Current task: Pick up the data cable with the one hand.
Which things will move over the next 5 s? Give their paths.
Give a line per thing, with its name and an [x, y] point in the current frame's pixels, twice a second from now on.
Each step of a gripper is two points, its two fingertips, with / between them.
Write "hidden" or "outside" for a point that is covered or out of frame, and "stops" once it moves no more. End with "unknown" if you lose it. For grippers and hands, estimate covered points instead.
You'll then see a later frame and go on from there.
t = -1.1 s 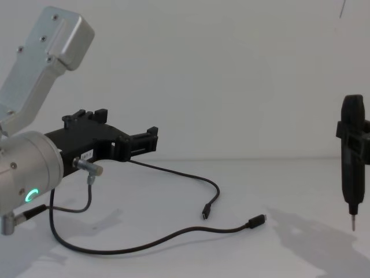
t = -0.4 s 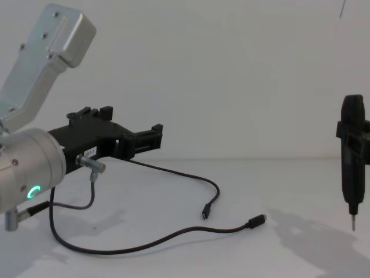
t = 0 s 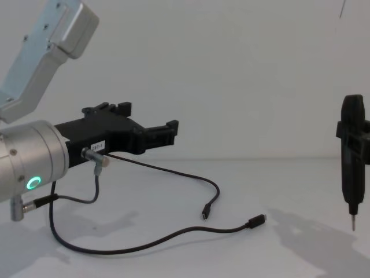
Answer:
left gripper: [174, 127]/[126, 109] [187, 137]/[147, 117] [199, 149]/[167, 126] [187, 193]/[169, 163] [172, 232]/[162, 195] [175, 235]/[160, 198] [191, 231]/[167, 198] [202, 233]/[177, 203] [205, 235]/[184, 210] [200, 238]/[190, 224] [195, 221]/[193, 218]

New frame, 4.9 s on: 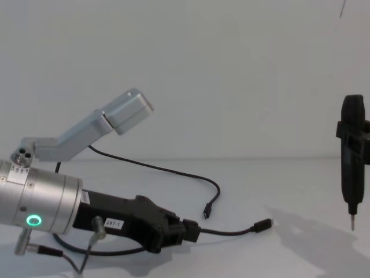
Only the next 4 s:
black data cable: [150, 208] [154, 192] [157, 180] [158, 176] stops
black test pen screwdriver: [353, 155] [353, 155] [353, 155] [350, 121] [335, 75] [320, 42] [315, 39] [319, 54] [321, 61]
left gripper: [194, 232]/[191, 229] [199, 190]/[196, 187] [196, 162]/[194, 159] [192, 155]/[190, 151] [191, 152]/[189, 149] stops
right gripper: [343, 130]/[360, 129] [343, 130]/[360, 129] [343, 130]/[360, 129] [342, 96]/[359, 96] [333, 43]/[348, 45] [323, 6]/[337, 8] [318, 4]/[333, 6] [320, 21]/[336, 23] [321, 30]/[337, 31]

